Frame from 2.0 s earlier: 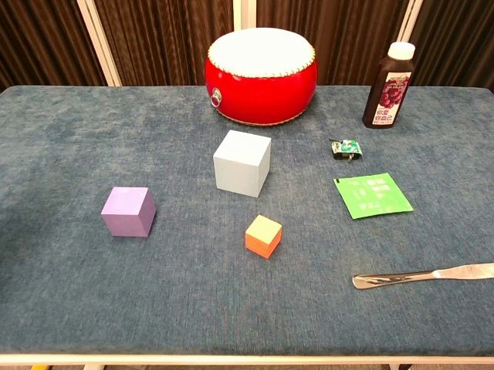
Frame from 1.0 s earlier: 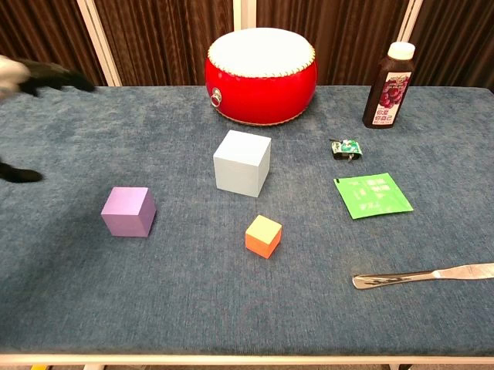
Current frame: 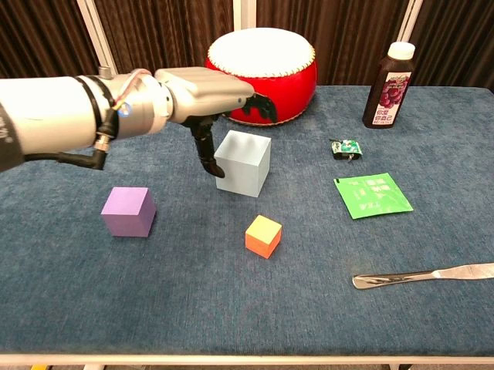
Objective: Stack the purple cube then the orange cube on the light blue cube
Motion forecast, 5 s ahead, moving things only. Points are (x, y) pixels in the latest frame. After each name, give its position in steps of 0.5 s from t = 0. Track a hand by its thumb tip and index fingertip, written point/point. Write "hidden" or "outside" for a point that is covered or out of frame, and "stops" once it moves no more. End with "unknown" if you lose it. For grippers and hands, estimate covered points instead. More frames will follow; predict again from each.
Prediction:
light blue cube: (242, 163) (242, 163) (245, 162) (244, 163) (241, 160) (237, 155) (210, 144) (198, 142) (192, 150) stops
five-fingered robot hand: (222, 175)/(274, 120) (233, 184)/(283, 136) (230, 180)/(278, 132) (228, 177)/(272, 133) (230, 172)/(266, 133) (231, 164)/(260, 127) (206, 150)/(230, 116) (195, 148)/(215, 113) (189, 155)/(211, 118) (177, 128)/(203, 80) (68, 142)/(93, 83)

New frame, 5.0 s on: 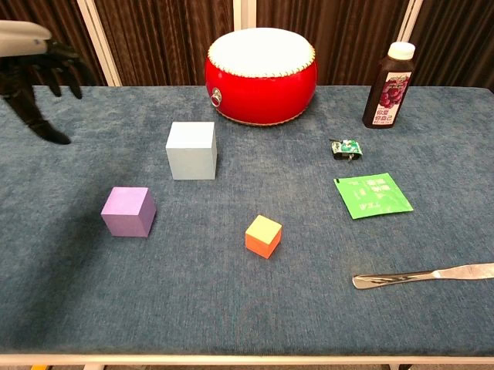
purple cube: (129, 211) (129, 211) (129, 211) (129, 211) (129, 211) (129, 210) (128, 207) (113, 177) (127, 110) (185, 113) (208, 113)
five-fingered robot hand: (68, 142)/(93, 83) (76, 199)/(110, 140) (97, 225)/(130, 170) (109, 231)/(142, 179) (113, 232)/(143, 184) (119, 227)/(145, 186) (121, 216)/(143, 182) (107, 184)/(126, 150) (122, 115)/(137, 82) (182, 117)/(197, 88) (204, 117)/(221, 89)

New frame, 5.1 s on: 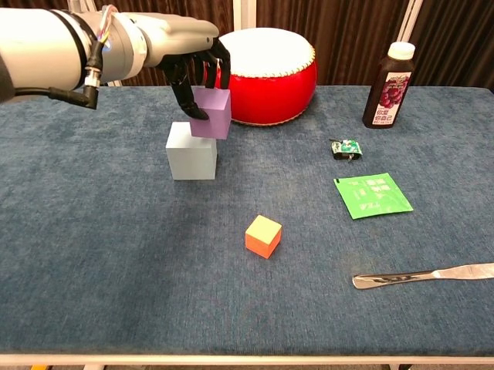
purple cube: (211, 113) (200, 116) (194, 116) (194, 119) (190, 118) (186, 119) stops
five-fingered robot hand: (207, 117)/(224, 89) (197, 119)/(213, 92) (190, 120)/(207, 94) (190, 123)/(208, 97) (186, 122)/(202, 95) (182, 123)/(198, 97) (181, 119)/(201, 79) (179, 110)/(208, 47) (123, 86)/(151, 20) (117, 208)/(167, 151) (164, 231)/(212, 183)

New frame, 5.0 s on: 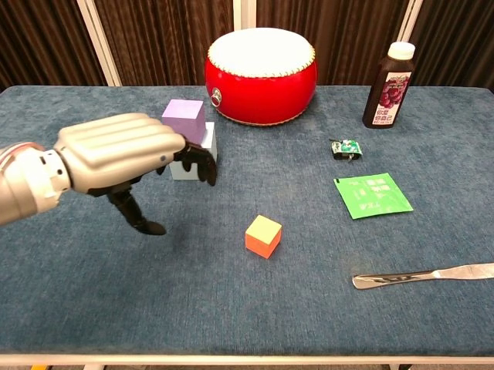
orange cube: (263, 236) (263, 236) (263, 236) (263, 236) (263, 236) (263, 236) (263, 236) (262, 237) (248, 209) (218, 141) (207, 91)
five-fingered robot hand: (164, 231)/(212, 183) (194, 234)/(246, 193) (219, 243)/(276, 204) (235, 251)/(294, 225) (248, 247)/(306, 226) (252, 251)/(306, 231) (251, 248)/(299, 230) (249, 248)/(291, 232) (239, 219)/(275, 200) (211, 150)/(243, 123) (203, 97)/(228, 69)

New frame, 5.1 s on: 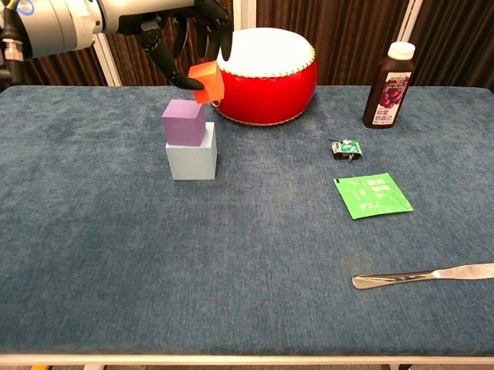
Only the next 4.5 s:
orange cube: (206, 82) (194, 90) (188, 96) (184, 95) (185, 94) (184, 95) stops
five-fingered robot hand: (203, 87)/(226, 59) (191, 96)/(214, 71) (184, 103)/(210, 80) (179, 101)/(205, 80) (181, 100)/(206, 79) (179, 102)/(204, 81) (177, 103)/(208, 80) (173, 91)/(216, 53) (111, 40)/(150, 15) outside

